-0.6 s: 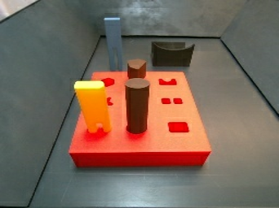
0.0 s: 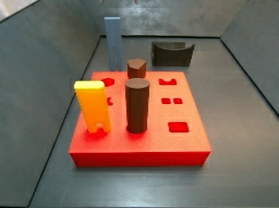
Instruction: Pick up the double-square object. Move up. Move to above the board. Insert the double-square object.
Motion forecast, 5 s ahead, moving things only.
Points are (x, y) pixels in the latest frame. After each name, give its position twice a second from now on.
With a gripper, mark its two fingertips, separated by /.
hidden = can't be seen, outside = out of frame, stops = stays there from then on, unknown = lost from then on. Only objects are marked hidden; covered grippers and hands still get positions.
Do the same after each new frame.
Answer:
blue double-square peg: (114, 44) (114, 44) (114, 44) (113, 44) (112, 44) (111, 44) (110, 44) (110, 41) (106, 33) (100, 21) (89, 9)
gripper: (137, 4)/(107, 3) (135, 8)/(103, 7) (128, 13)/(96, 11) (127, 19)/(96, 17) (127, 30)/(97, 28) (119, 32)/(106, 31) (118, 31)/(105, 31) (118, 33)/(104, 32) (117, 16)/(102, 15) outside outside

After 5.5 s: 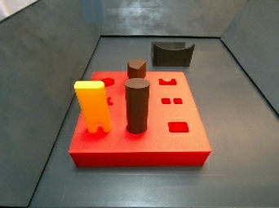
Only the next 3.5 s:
blue double-square peg: (92, 5) (123, 9) (139, 16) (155, 22) (171, 35) (182, 53) (182, 63) (177, 63)
gripper: outside outside outside outside (187, 3)/(162, 3) (199, 43)/(177, 43) (198, 49)/(176, 49) (193, 50)/(172, 51)

